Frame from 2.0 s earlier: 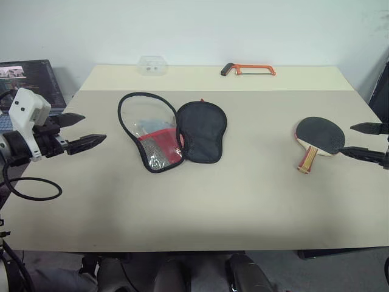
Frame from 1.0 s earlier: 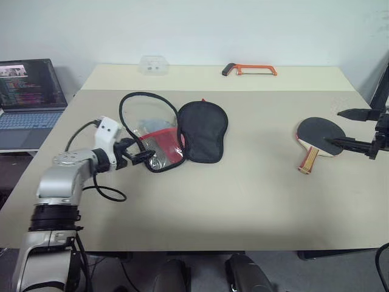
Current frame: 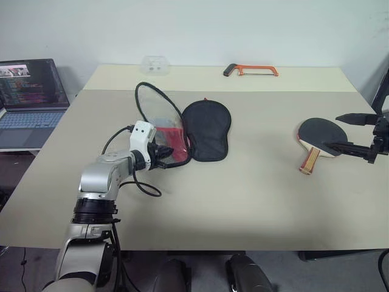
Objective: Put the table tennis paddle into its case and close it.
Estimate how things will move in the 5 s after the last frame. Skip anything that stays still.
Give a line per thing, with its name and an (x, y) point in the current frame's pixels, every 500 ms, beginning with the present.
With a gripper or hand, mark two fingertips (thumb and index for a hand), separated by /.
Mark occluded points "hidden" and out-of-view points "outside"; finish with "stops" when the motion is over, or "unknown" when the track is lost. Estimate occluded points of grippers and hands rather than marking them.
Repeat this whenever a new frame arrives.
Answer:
black and red paddle case: (185, 127) (214, 128) (250, 131) (241, 130) (232, 129) (226, 130) (223, 131) (223, 131) (220, 132) stops
table tennis paddle: (320, 142) (324, 144) (324, 144) (323, 143) (321, 142) (320, 142) (319, 141) (319, 141) (320, 141) (306, 136) (272, 128)
blue and white plush whale keychain: (156, 128) (161, 128) (189, 121) (189, 120) (189, 119) (187, 119) (184, 119) (184, 119) (181, 119) (180, 119) (178, 118)
left gripper: (168, 147)/(174, 150) (198, 148)/(204, 151) (235, 150)/(239, 153) (221, 149)/(226, 152) (208, 149)/(212, 151) (194, 148)/(205, 154) (179, 140)/(190, 155) (178, 135)/(187, 154) (179, 133)/(188, 152) (178, 131)/(187, 151) (176, 130)/(185, 149)
right gripper: (335, 119)/(323, 144) (335, 116)/(323, 141) (339, 119)/(326, 144) (338, 121)/(325, 146) (337, 122)/(324, 147) (333, 127)/(320, 149) (318, 139)/(303, 147) (322, 149)/(307, 152) (318, 148)/(309, 149) (305, 144)/(298, 145) (274, 137)/(267, 139)

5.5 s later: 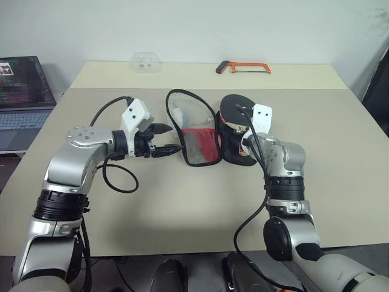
black and red paddle case: (217, 130) (217, 130) (219, 130) (220, 131) (222, 131) (229, 131) (232, 132) (247, 135) (257, 136) (258, 137) (249, 136)
table tennis paddle: (238, 119) (238, 125) (242, 126) (243, 127) (246, 129) (253, 130) (255, 131) (259, 132) (258, 131) (259, 132) (251, 131)
blue and white plush whale keychain: (177, 117) (177, 117) (177, 118) (177, 118) (180, 119) (187, 119) (190, 119) hidden hidden (195, 121) (188, 122)
left gripper: (173, 128)/(184, 147) (174, 130)/(184, 148) (173, 130)/(183, 148) (173, 130)/(183, 148) (165, 130)/(176, 147) (163, 139)/(172, 155) (196, 146)/(204, 150) (221, 133)/(228, 141) (227, 114)/(232, 128) (193, 134)/(201, 157) (189, 135)/(199, 158)
right gripper: (243, 130)/(236, 132) (243, 137)/(235, 139) (246, 138)/(238, 140) (247, 139)/(239, 141) (253, 137)/(227, 137) (295, 126)/(274, 139) (297, 145)/(284, 169) (294, 136)/(286, 149) (288, 127)/(286, 127) (274, 154)/(282, 167) (258, 149)/(265, 163)

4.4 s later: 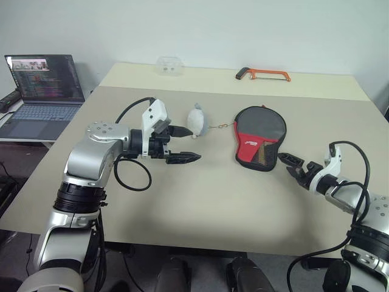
black and red paddle case: (260, 137) (250, 136) (247, 135) (248, 150) (250, 164) (249, 180) (247, 192) (244, 203) (242, 205) (247, 207) (243, 204)
table tennis paddle: (261, 133) (251, 131) (249, 130) (250, 144) (251, 159) (249, 173) (247, 184) (245, 194) (243, 195) (247, 197) (243, 194)
blue and white plush whale keychain: (197, 121) (188, 122) (187, 122) (192, 123) (198, 124) (201, 128) (205, 134) (208, 141) (207, 142) (213, 141) (208, 139)
left gripper: (194, 133)/(202, 156) (189, 135)/(199, 158) (187, 134)/(198, 157) (188, 135)/(198, 157) (189, 135)/(199, 158) (190, 136)/(200, 159) (191, 137)/(200, 159) (191, 137)/(200, 160) (187, 127)/(199, 148) (196, 123)/(210, 142) (205, 128)/(217, 142)
right gripper: (278, 155)/(286, 168) (260, 150)/(267, 164) (249, 145)/(255, 159) (254, 167)/(258, 178) (259, 190)/(260, 196) (262, 211)/(261, 215) (259, 224)/(259, 230) (256, 238)/(256, 244) (286, 160)/(274, 178) (238, 169)/(223, 181) (235, 169)/(217, 184)

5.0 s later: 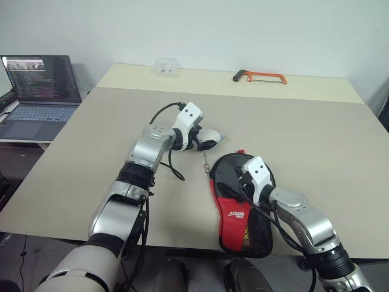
blue and white plush whale keychain: (208, 139) (211, 141) (215, 133) (230, 131) hidden hidden hidden (263, 156) (259, 141) (260, 139) (263, 141)
left gripper: (205, 128)/(217, 142) (210, 137)/(216, 151) (215, 130)/(218, 137) (229, 128)/(233, 136) (253, 127)/(256, 135) (267, 130)/(270, 137) (263, 155)/(265, 162) (266, 148)/(264, 162) (241, 106)/(242, 133) (235, 117)/(240, 144) (233, 142)/(244, 165)
right gripper: (235, 169)/(217, 184) (234, 169)/(216, 184) (232, 170)/(215, 185) (232, 170)/(215, 186) (231, 173)/(215, 190) (230, 175)/(215, 192) (230, 175)/(213, 192) (227, 173)/(210, 190) (231, 174)/(216, 191) (255, 153)/(240, 173) (283, 127)/(270, 150)
human hand: outside outside outside outside (13, 101)/(29, 117) (13, 130)/(29, 147) outside outside outside outside outside

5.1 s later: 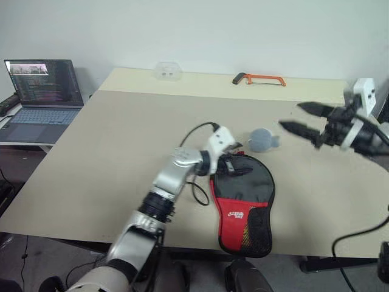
black and red paddle case: (244, 205) (243, 205) (242, 205) (242, 205) (244, 206) (247, 207) (249, 207) (252, 207) (253, 207) stops
table tennis paddle: (244, 195) (244, 195) (243, 195) (244, 195) (246, 196) (248, 197) (251, 197) (253, 197) (254, 197) stops
blue and white plush whale keychain: (263, 141) (262, 141) (259, 141) (258, 141) (263, 140) (277, 146) (293, 171) (309, 197) (316, 222) (306, 255) (297, 288)
left gripper: (243, 145)/(253, 169) (244, 159)/(251, 179) (244, 161)/(250, 180) (244, 160)/(251, 178) (248, 160)/(255, 178) (250, 160)/(258, 178) (249, 160)/(257, 179) (248, 160)/(256, 179) (248, 161)/(256, 180) (249, 162)/(257, 180) (250, 164)/(258, 181)
right gripper: (297, 105)/(278, 122) (280, 115)/(260, 124) (267, 127)/(250, 132) (259, 132)/(247, 135) (265, 133)/(255, 137) (278, 140)/(269, 145) (293, 165)/(285, 173) (307, 191)/(300, 201) (314, 217)/(308, 228) (306, 249)/(301, 260) (298, 281)/(295, 291)

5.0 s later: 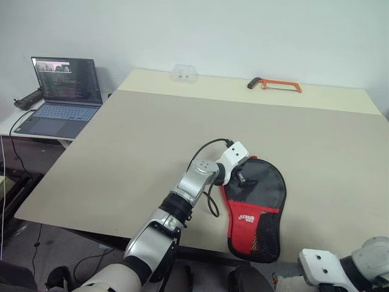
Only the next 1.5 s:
blue and white plush whale keychain: (297, 288) (318, 227) (321, 215) (328, 222)
left gripper: (250, 164)/(258, 181) (250, 164)/(260, 181) (232, 159)/(244, 176) (173, 135)/(182, 157)
right gripper: (298, 281)/(295, 291) (317, 224)/(312, 235) (340, 195)/(338, 223) (355, 159)/(351, 182)

